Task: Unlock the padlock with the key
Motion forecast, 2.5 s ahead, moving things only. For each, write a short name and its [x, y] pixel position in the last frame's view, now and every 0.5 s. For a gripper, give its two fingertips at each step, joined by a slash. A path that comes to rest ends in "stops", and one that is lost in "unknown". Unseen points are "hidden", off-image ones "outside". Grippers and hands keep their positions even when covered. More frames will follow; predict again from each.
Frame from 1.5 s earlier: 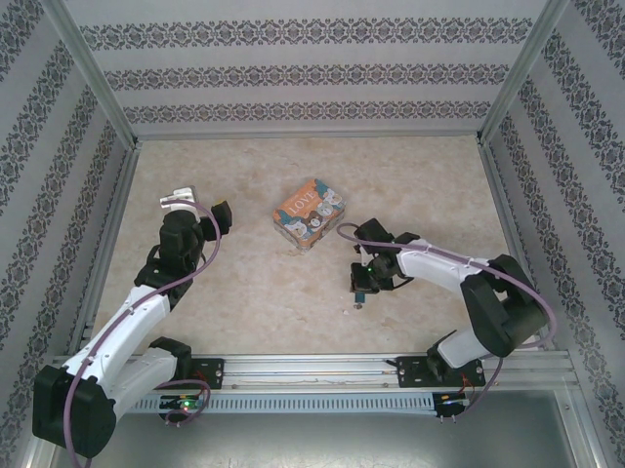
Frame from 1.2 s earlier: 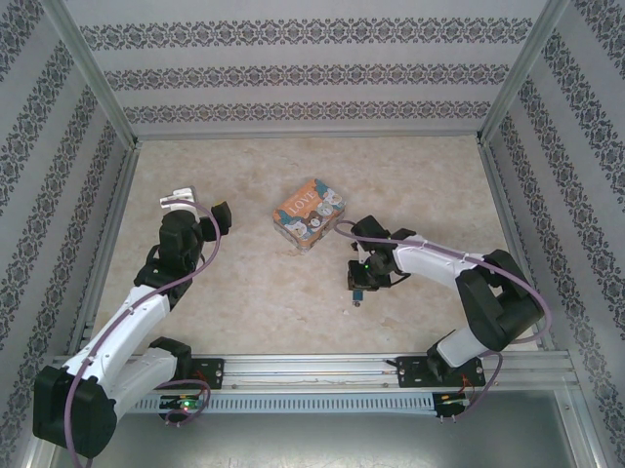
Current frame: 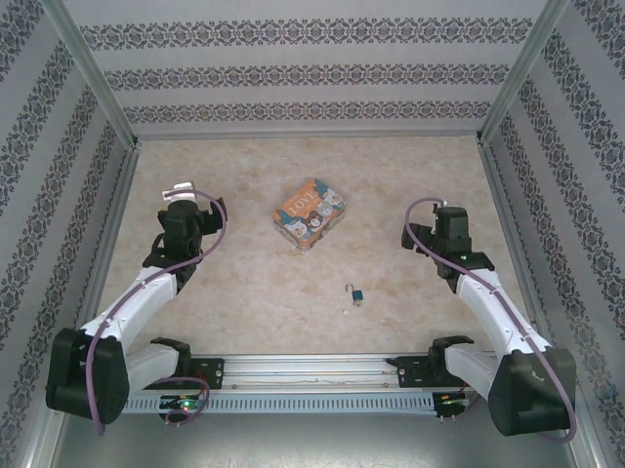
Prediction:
robot's left gripper: [177, 208]/[213, 201] [178, 214]/[213, 208] [179, 221]/[213, 218] stops
robot's right gripper: [411, 230]/[446, 237] [410, 223]/[445, 227] [409, 211]/[442, 214] [407, 216]/[440, 218] [408, 211]/[441, 214] [408, 211]/[441, 213]

